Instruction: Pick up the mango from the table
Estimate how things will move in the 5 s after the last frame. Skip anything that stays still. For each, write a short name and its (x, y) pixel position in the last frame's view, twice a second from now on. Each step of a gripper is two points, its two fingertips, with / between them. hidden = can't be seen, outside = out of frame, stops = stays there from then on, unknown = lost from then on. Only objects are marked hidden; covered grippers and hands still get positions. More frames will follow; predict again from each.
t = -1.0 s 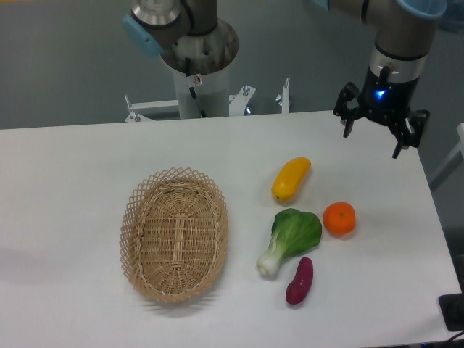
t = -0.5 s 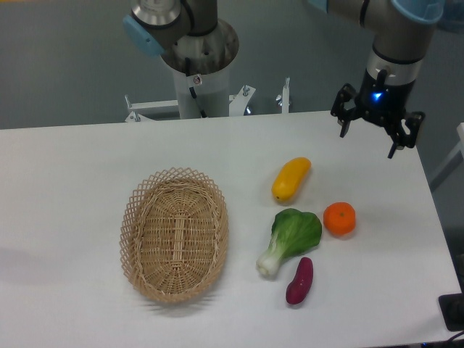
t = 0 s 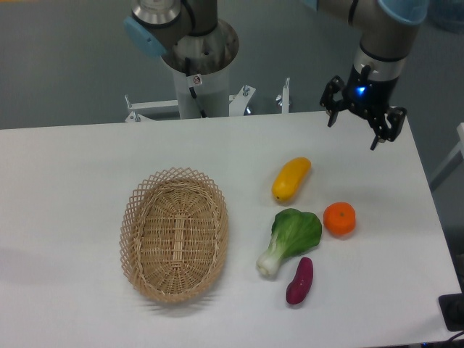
yellow mango: (291, 179) (291, 179) (291, 179) (291, 179) (291, 179) (290, 179) (289, 178) (297, 180) (309, 180) (318, 177) (327, 175)
gripper: (374, 147)/(334, 126) (346, 138)/(313, 115) (317, 151)/(285, 133) (308, 173)/(277, 154) (305, 186)/(275, 167) (301, 185)/(273, 165) (297, 185)/(279, 172) (301, 185)/(286, 175) (318, 188)/(298, 179) (343, 175)/(318, 170) (344, 175)/(318, 169)

